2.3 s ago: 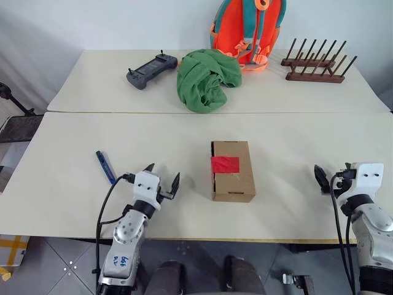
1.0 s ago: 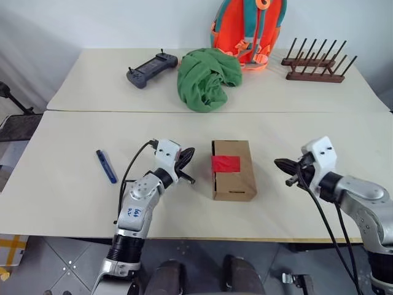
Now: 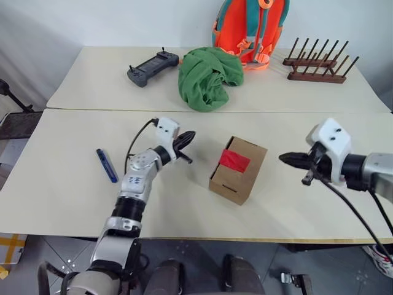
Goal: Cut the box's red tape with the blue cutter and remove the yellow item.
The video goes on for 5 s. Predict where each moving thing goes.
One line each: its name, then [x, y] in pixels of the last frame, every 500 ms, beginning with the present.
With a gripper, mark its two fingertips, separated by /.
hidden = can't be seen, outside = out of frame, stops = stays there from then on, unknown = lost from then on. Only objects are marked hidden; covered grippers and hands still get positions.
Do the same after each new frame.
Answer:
cardboard box with red tape: [237, 170] [237, 170] [238, 165] [243, 164] [251, 168] [248, 170] [245, 170] [244, 170] stops
left gripper: [195, 132]/[195, 133] [204, 181]/[205, 183] [215, 191]/[216, 193] [218, 170]/[219, 172] [222, 150]/[222, 152] [207, 148]/[208, 151] [181, 148]/[190, 158] [119, 153]/[144, 159] [77, 175]/[108, 167] [81, 181]/[108, 170] [92, 175]/[113, 167]
right gripper: [279, 158]/[279, 156] [270, 134]/[271, 132] [265, 142]/[266, 140] [268, 168]/[269, 166] [268, 199]/[270, 197] [290, 199]/[291, 197] [288, 169]/[299, 156] [271, 148]/[283, 128] [252, 141]/[260, 121] [244, 141]/[253, 121] [243, 143]/[253, 123]

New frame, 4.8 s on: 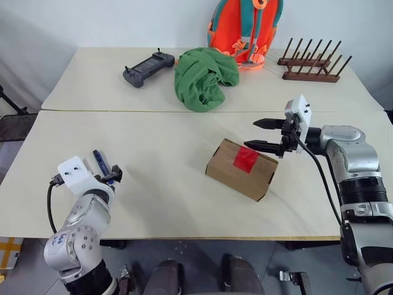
blue cutter: [103, 167] [98, 168] [94, 169] [94, 164] [114, 161] [128, 163] [126, 164] [126, 164] [126, 163] [125, 163] [138, 170]
left gripper: [92, 176]/[115, 167] [93, 176]/[106, 172] [94, 177]/[99, 176] [94, 175]/[99, 174] [111, 173]/[115, 174] [120, 173]/[130, 178] [113, 175]/[132, 182] [111, 174]/[133, 182] [113, 169]/[130, 175] [122, 168]/[125, 171] [133, 174]/[135, 178]
right gripper: [243, 143]/[253, 123] [244, 143]/[253, 123] [244, 143]/[254, 124] [244, 142]/[253, 123] [242, 141]/[252, 119] [240, 143]/[250, 119] [239, 145]/[249, 121] [237, 145]/[247, 121] [236, 146]/[245, 122] [236, 146]/[245, 122] [233, 149]/[241, 124]

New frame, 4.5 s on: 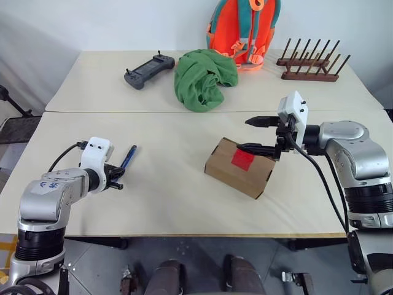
blue cutter: [125, 163] [138, 170] [149, 180] [154, 202] [158, 205] [158, 206] [159, 206] [160, 206] [162, 200] [163, 170] [173, 140]
left gripper: [122, 168]/[125, 171] [133, 174]/[135, 178] [142, 183]/[144, 187] [146, 202]/[147, 206] [147, 204]/[147, 208] [146, 206]/[146, 210] [147, 206]/[148, 210] [148, 205]/[149, 210] [153, 199]/[154, 203] [155, 170]/[157, 174] [164, 139]/[166, 144]
right gripper: [236, 146]/[245, 122] [233, 149]/[241, 124] [223, 159]/[228, 137] [183, 200]/[184, 198] [174, 205]/[175, 203] [169, 205]/[170, 202] [159, 206]/[159, 203] [153, 207]/[154, 204] [165, 185]/[166, 182] [195, 145]/[203, 131] [201, 124]/[212, 109]

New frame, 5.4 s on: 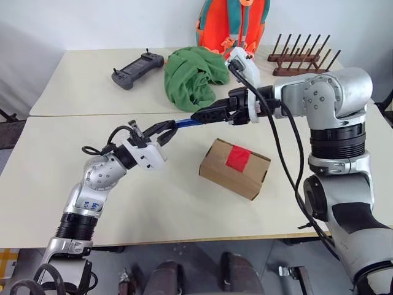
blue cutter: [187, 123] [191, 116] [191, 114] [193, 112] [196, 105] [218, 99] [247, 96] [269, 113] [275, 120] [276, 126] [272, 129]
left gripper: [174, 121]/[177, 127] [176, 116]/[179, 122] [176, 114]/[180, 120] [174, 113]/[181, 124] [122, 96]/[149, 119] [159, 134]/[176, 152] [199, 152]/[203, 158] [221, 149]/[222, 151] [221, 155]/[222, 158] stops
right gripper: [190, 117]/[200, 111] [188, 120]/[192, 114] [186, 119]/[189, 113] [190, 114]/[192, 111] [198, 106]/[201, 103] [221, 101]/[224, 98] [249, 99]/[252, 95] [272, 117]/[274, 113] [278, 125]/[280, 120] [279, 130]/[281, 126] [276, 133]/[278, 129]

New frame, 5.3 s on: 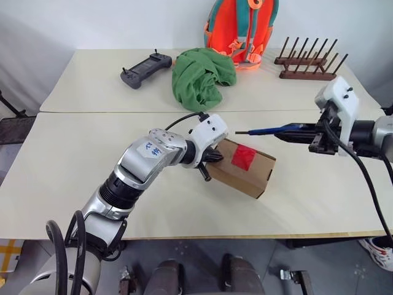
blue cutter: [270, 130] [270, 139] [272, 134] [269, 138] [262, 138] [263, 139] [269, 142] [274, 143] [270, 144] [277, 146] [273, 146]
right gripper: [274, 135]/[276, 130] [273, 143]/[276, 139] [275, 139]/[278, 134] [272, 142]/[274, 138] [265, 142]/[267, 138] [266, 143]/[268, 139] [274, 146]/[276, 142] [280, 149]/[282, 144] [276, 149]/[278, 145] [286, 154]/[288, 149] [279, 153]/[281, 148]

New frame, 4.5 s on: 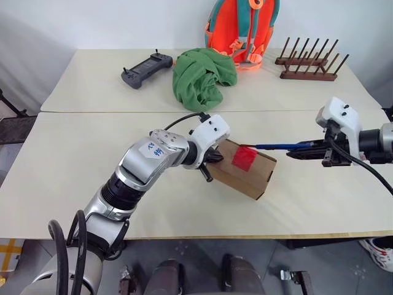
cardboard box with red tape: [240, 168] [240, 168] [240, 168] [240, 169] [241, 169] [242, 166] [241, 165] [236, 164] [236, 164] [240, 165] [222, 174]
blue cutter: [277, 146] [273, 146] [272, 145] [280, 151] [291, 153] [317, 136] [318, 148] [309, 159] [310, 159] [313, 160] [314, 160]
left gripper: [222, 156]/[223, 159] [221, 156]/[223, 158] [221, 155]/[223, 158] [222, 155]/[223, 158] [223, 155]/[224, 158] [225, 155]/[226, 157] [222, 152]/[223, 155] [207, 167]/[209, 169] [204, 177]/[205, 179] [211, 177]/[212, 179] [203, 160]/[204, 162]
right gripper: [286, 154]/[288, 149] [279, 153]/[281, 148] [277, 152]/[279, 148] [287, 158]/[289, 153] [298, 160]/[300, 155] [322, 146]/[324, 142] [324, 154]/[327, 151] [304, 152]/[316, 143] [282, 146]/[294, 137] [261, 148]/[262, 146] [243, 169]/[243, 167]

